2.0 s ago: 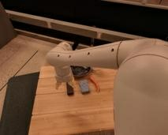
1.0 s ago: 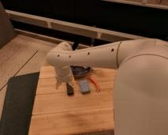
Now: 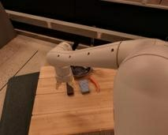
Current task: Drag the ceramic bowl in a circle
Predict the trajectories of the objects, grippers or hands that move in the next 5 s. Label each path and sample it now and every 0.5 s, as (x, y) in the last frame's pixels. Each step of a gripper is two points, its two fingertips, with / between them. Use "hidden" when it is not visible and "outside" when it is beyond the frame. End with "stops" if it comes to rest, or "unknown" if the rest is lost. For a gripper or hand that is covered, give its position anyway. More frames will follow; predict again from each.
robot's right gripper: (59, 91)/(75, 89) (58, 89)/(75, 87) (56, 71)/(72, 68) (57, 71)/(73, 68) (65, 64)/(79, 62) (71, 65)/(84, 67) (77, 66)/(90, 69) (78, 68)/(90, 70) (84, 71)/(96, 73) (82, 74)/(93, 78) (82, 77)/(93, 81)

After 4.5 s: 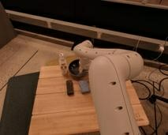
dark ceramic bowl: (80, 69) (80, 69) (80, 69) (80, 69) (76, 69) (76, 70) (79, 71) (77, 70) (71, 70) (75, 70) (78, 70)
small clear bottle: (63, 65) (63, 65) (63, 65) (63, 65) (61, 64) (59, 64) (59, 65) (59, 65) (56, 64) stops
black snack bar: (70, 88) (70, 88) (70, 88) (70, 88) (70, 88) (70, 88) (70, 89) (70, 89) (70, 89) (70, 90) (70, 91)
blue snack bar: (84, 86) (84, 86) (84, 86) (84, 86) (84, 86) (84, 87) (85, 88) (85, 88) (85, 88) (85, 89) (85, 91)
robot's right gripper: (82, 74)/(93, 78) (82, 77)/(93, 81) (81, 74)/(92, 78) (80, 75)/(91, 78) (84, 76)/(86, 76) (84, 75)/(85, 76) (89, 76)/(90, 76) (89, 73)/(90, 73) (82, 73)/(83, 74) (88, 79)/(89, 79) (89, 73)/(90, 73)

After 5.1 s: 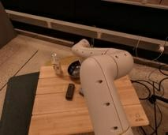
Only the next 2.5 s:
dark ceramic bowl: (79, 70) (80, 72) (81, 74) (79, 71) (77, 70) (77, 72)
robot's right gripper: (89, 73)/(90, 73) (83, 73)/(84, 73) (90, 78)/(90, 78) (92, 74)/(93, 74) (86, 73)/(87, 73) (83, 76)/(92, 77)

